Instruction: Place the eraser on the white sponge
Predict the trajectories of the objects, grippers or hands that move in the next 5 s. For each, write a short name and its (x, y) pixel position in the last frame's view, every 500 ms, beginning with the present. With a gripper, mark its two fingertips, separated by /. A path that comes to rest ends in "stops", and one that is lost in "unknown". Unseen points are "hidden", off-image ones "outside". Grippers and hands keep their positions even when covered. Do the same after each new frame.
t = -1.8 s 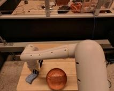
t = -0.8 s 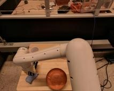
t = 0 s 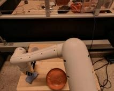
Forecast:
robot's right gripper: (33, 73)/(26, 74) (33, 72)/(23, 74) (30, 72)/(25, 73) (29, 72)/(26, 73) (29, 72)/(26, 72) (29, 72)/(26, 72) (28, 72)/(26, 72) (28, 72)/(26, 72) (28, 72)/(27, 72) (29, 72)/(27, 71) (29, 71)/(28, 71)

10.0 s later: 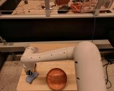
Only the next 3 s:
robot's right gripper: (31, 72)/(28, 72) (31, 72)/(28, 72) (32, 72)/(26, 73) (33, 72)/(25, 73) stops

